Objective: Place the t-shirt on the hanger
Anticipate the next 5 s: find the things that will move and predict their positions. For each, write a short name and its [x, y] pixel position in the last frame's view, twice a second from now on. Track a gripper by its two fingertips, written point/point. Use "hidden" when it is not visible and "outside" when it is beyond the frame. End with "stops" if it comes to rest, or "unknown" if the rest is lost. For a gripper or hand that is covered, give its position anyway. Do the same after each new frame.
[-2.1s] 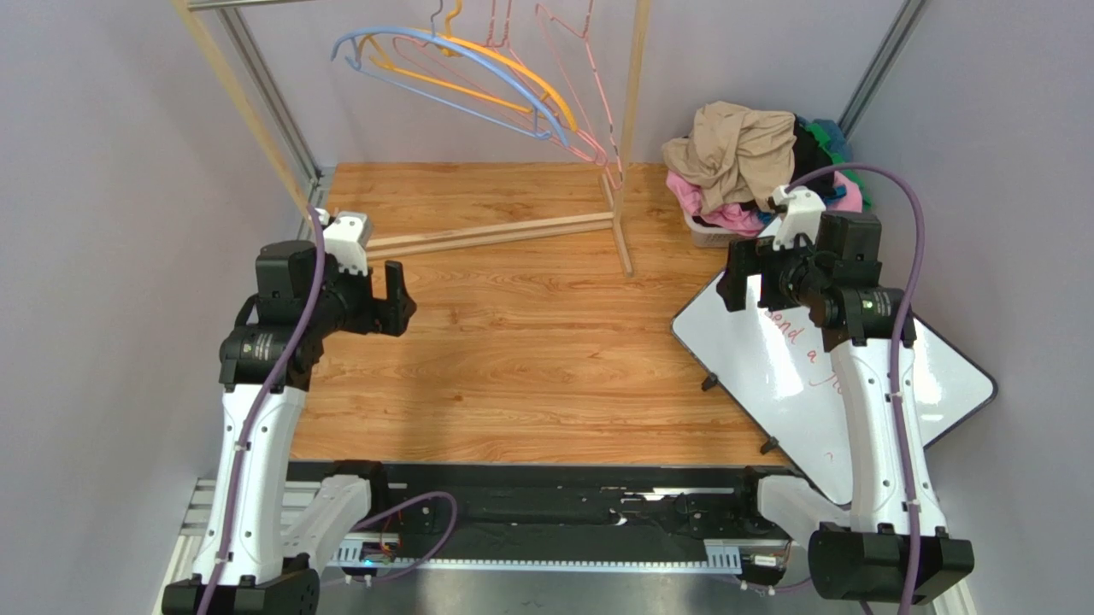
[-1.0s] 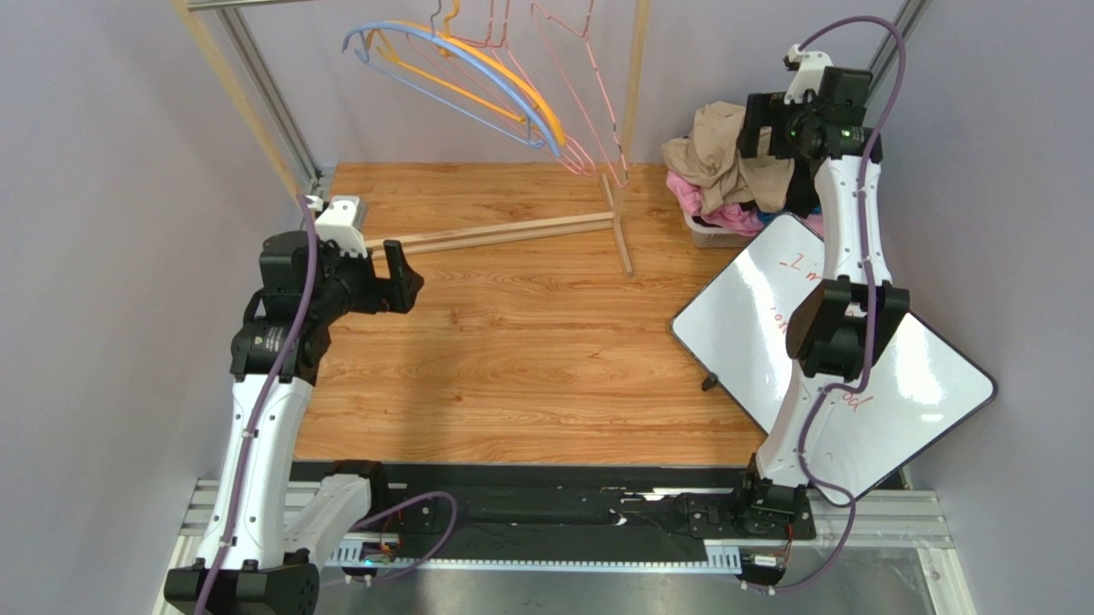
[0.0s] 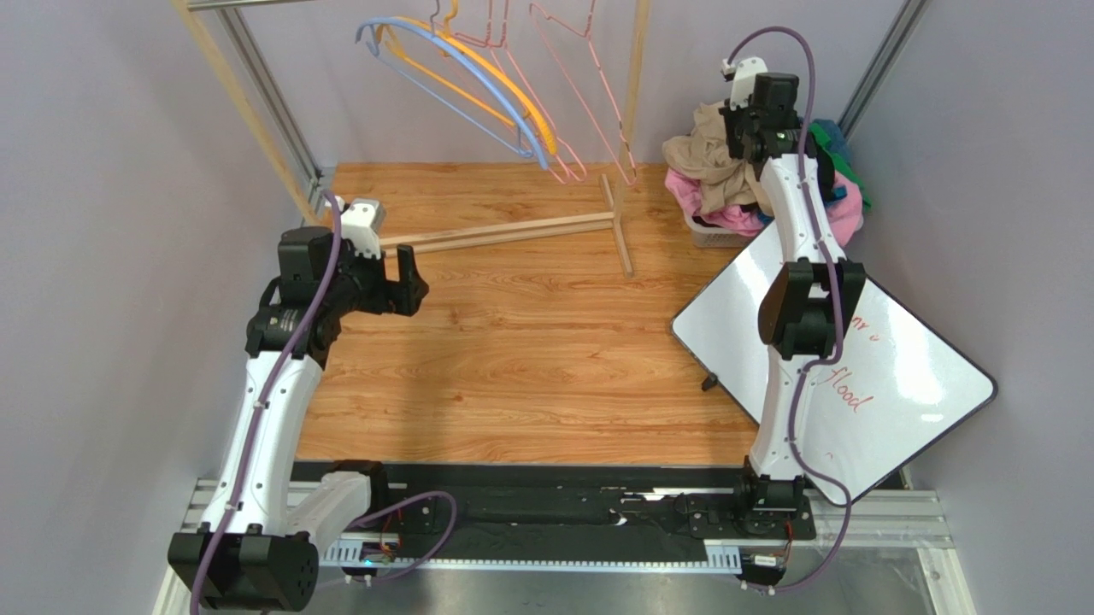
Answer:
beige t-shirt: [730, 155] [769, 69] [746, 194] [626, 349] [578, 378] [569, 405] [572, 403] [590, 391] [592, 384] [594, 362] [583, 342]
robot's left gripper: [380, 279]/[426, 286] [377, 269]/[424, 275] [378, 277]/[424, 285] [413, 322]/[447, 349] [421, 336]/[445, 378] [428, 352]/[445, 393] [423, 358]/[440, 401] [471, 361]/[480, 402] [494, 377]/[500, 423] [512, 385]/[516, 398] [455, 276]/[455, 276]
robot's right gripper: [742, 139]/[743, 139] [810, 35]/[814, 34] [791, 168]/[795, 167] [656, 319]/[658, 316] [630, 356]/[657, 329] [561, 414]/[571, 369] [556, 371]/[556, 371] [614, 299]/[614, 299] [629, 268]/[629, 268] [632, 257]/[632, 257] [665, 182]/[665, 182]

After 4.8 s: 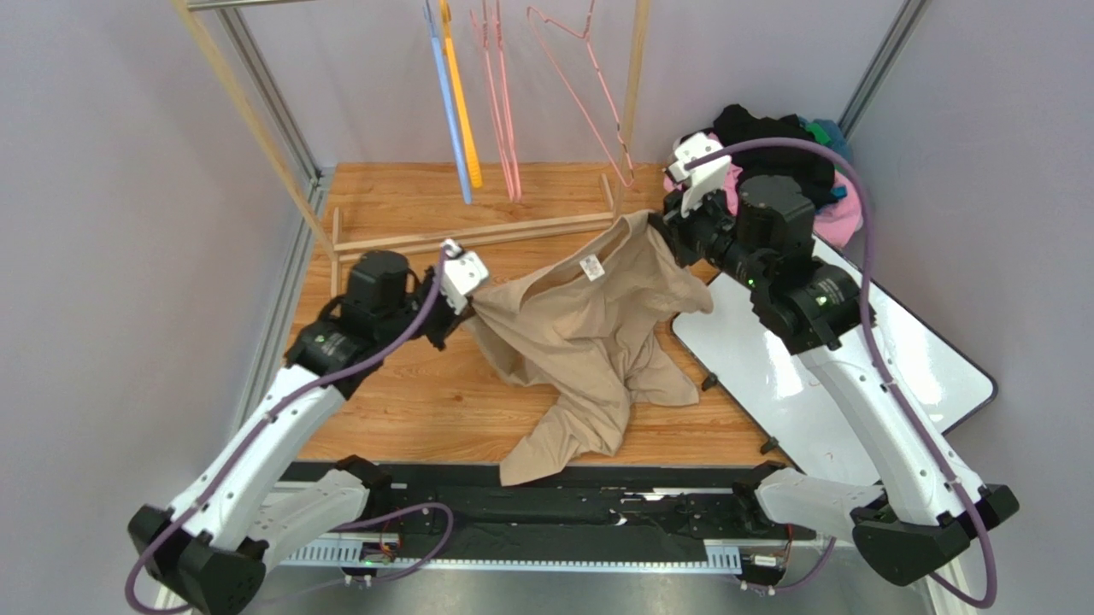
beige t-shirt: [590, 333] [569, 362] [550, 381] stops
pink wire hanger: [585, 91] [586, 92] [585, 91] [588, 91] [588, 91] [593, 85] [610, 69] [628, 82] [649, 169] [656, 344] [614, 387]
robot's left gripper: [479, 312]/[479, 312] [421, 330]/[421, 330] [438, 386]/[438, 386] [437, 378]/[447, 409] [419, 296]/[451, 344] [400, 282]/[443, 316] [392, 284]/[437, 316] [391, 284]/[437, 316] [424, 312]/[457, 354] [443, 360]/[460, 415] [482, 369]/[484, 425]
robot's right gripper: [654, 216]/[654, 216] [656, 245]/[656, 245] [612, 348]/[612, 348] [605, 356]/[628, 321] [623, 154]/[672, 119] [591, 129]/[630, 108] [614, 96]/[614, 96] [627, 100]/[627, 100] [675, 207]/[675, 207] [693, 399]/[693, 399] [658, 415]/[658, 415]

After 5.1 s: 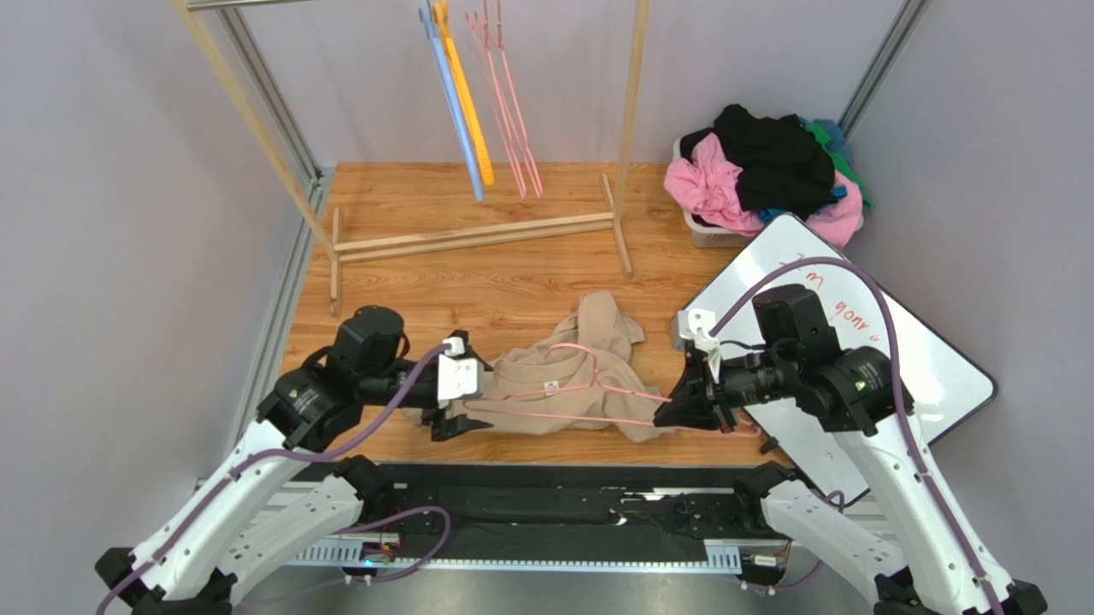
pink wire hanger: [602, 400] [605, 382] [607, 378] [617, 376] [634, 371] [614, 357] [601, 357] [585, 359] [566, 364] [544, 369] [532, 368]
robot's left gripper: [494, 372]/[494, 423] [510, 406]/[510, 406] [511, 411]/[511, 411] [505, 390]/[509, 409] [471, 371]/[476, 407] [473, 360]/[477, 395] [480, 361]/[481, 388] [479, 383]/[479, 383] [490, 368]/[490, 368] [505, 354]/[505, 354] [496, 346]/[498, 354]
robot's right gripper: [654, 419]/[654, 419] [636, 420]/[637, 366] [600, 384]/[603, 336] [589, 363]/[589, 362] [606, 354]/[606, 354] [588, 337]/[588, 337] [571, 335]/[571, 334] [559, 336]/[559, 336] [534, 340]/[534, 340] [508, 347]/[508, 347] [498, 339]/[498, 339]

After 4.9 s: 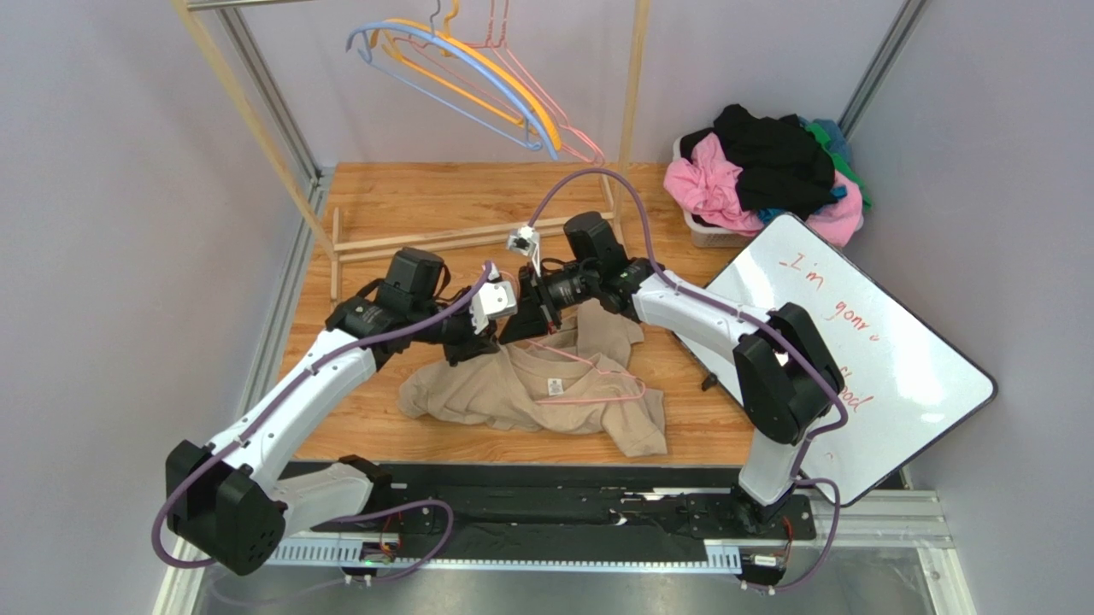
pink wire hanger: [533, 367] [529, 371] [528, 380] [522, 376] [508, 355] [508, 346] [516, 353] [523, 346] [535, 341] stops
robot's left gripper: [498, 344]/[500, 350] [497, 354]/[497, 354] [492, 365]/[492, 365] [488, 363]/[488, 363] [468, 348]/[468, 348] [467, 336]/[467, 336] [479, 345]/[479, 345] [479, 332]/[479, 332] [500, 330]/[500, 330] [508, 336]/[508, 336] [506, 337]/[506, 337]
robot's right gripper: [500, 339]/[500, 338] [499, 344]/[501, 332] [564, 347]/[585, 326] [593, 378]/[602, 372] [623, 366]/[623, 366] [633, 361]/[633, 361] [635, 355]/[635, 355] [624, 344]/[624, 344] [596, 351]/[603, 339] [565, 347]/[573, 322] [542, 340]/[542, 340]

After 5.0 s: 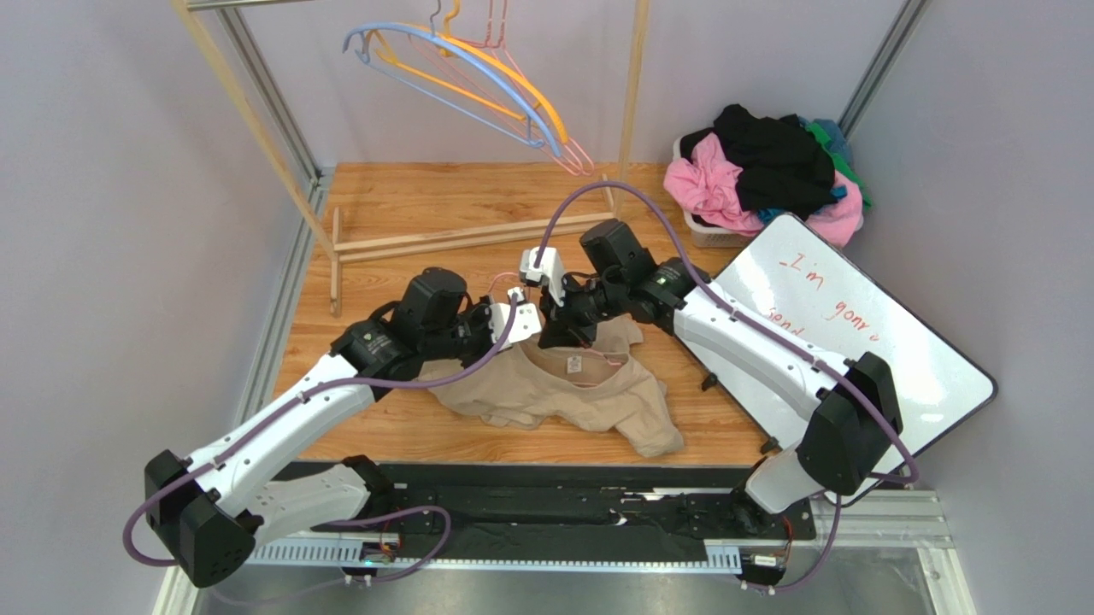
beige t-shirt: [557, 378] [554, 372] [544, 346] [530, 324] [518, 351] [485, 333] [451, 301] [404, 263] [354, 249] [346, 237] [334, 231]
pink wire hanger: [540, 347] [554, 337] [551, 304] [524, 269] [466, 281] [442, 264] [409, 222] [338, 151] [299, 133] [289, 124] [267, 121]
robot's left gripper: [507, 337]/[507, 337] [470, 332]/[472, 337] [454, 313]/[464, 330] [445, 287]/[466, 310] [455, 295]/[476, 308] [454, 292]/[454, 292] [414, 247]/[414, 247] [343, 188]/[343, 188] [288, 136]/[288, 136] [278, 131]/[278, 131] [251, 128]/[251, 128]
robot's right gripper: [542, 341]/[542, 341] [572, 333]/[572, 333] [574, 320]/[574, 320] [511, 256]/[511, 256] [440, 259]/[440, 259] [421, 248]/[423, 247] [426, 236]/[480, 224] [493, 207]/[547, 196] [504, 218]/[557, 207] stops

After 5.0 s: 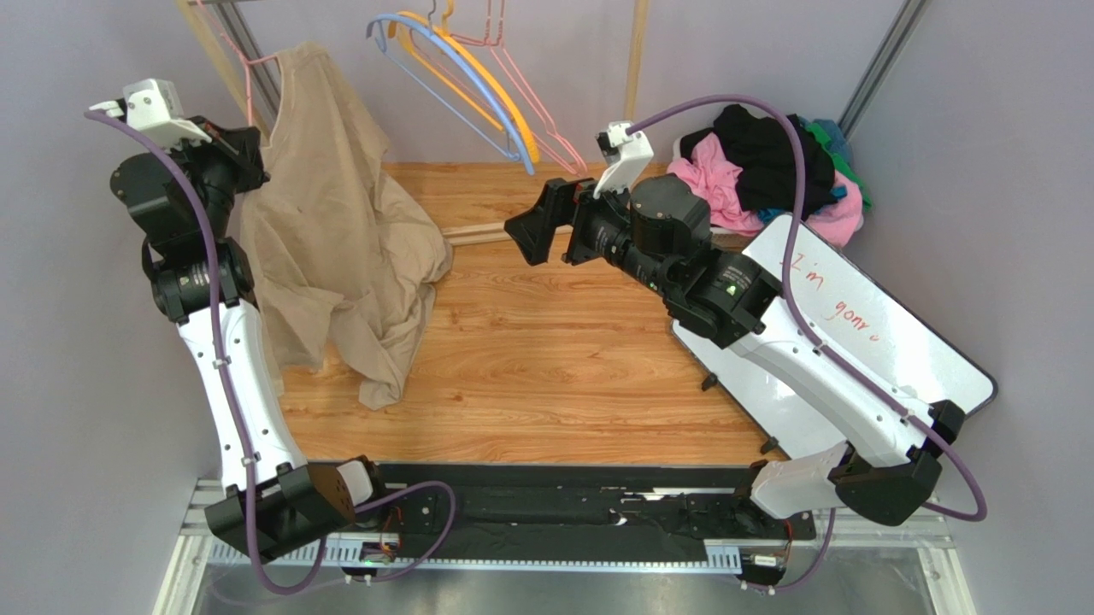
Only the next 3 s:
beige t-shirt: [333, 231] [328, 226] [326, 226] [322, 223] [313, 220] [306, 219] [304, 219]
robot's left gripper: [250, 126]/[250, 126] [250, 130]/[250, 130] [236, 153]/[264, 147] [223, 228]/[280, 207] [294, 220]/[359, 234] [430, 314]/[466, 344] unknown
robot's right gripper: [507, 223]/[559, 211] [509, 225]/[560, 213] [510, 235]/[560, 222] [558, 248]/[610, 227] [704, 248]/[767, 242] [716, 325]/[776, 308] unknown

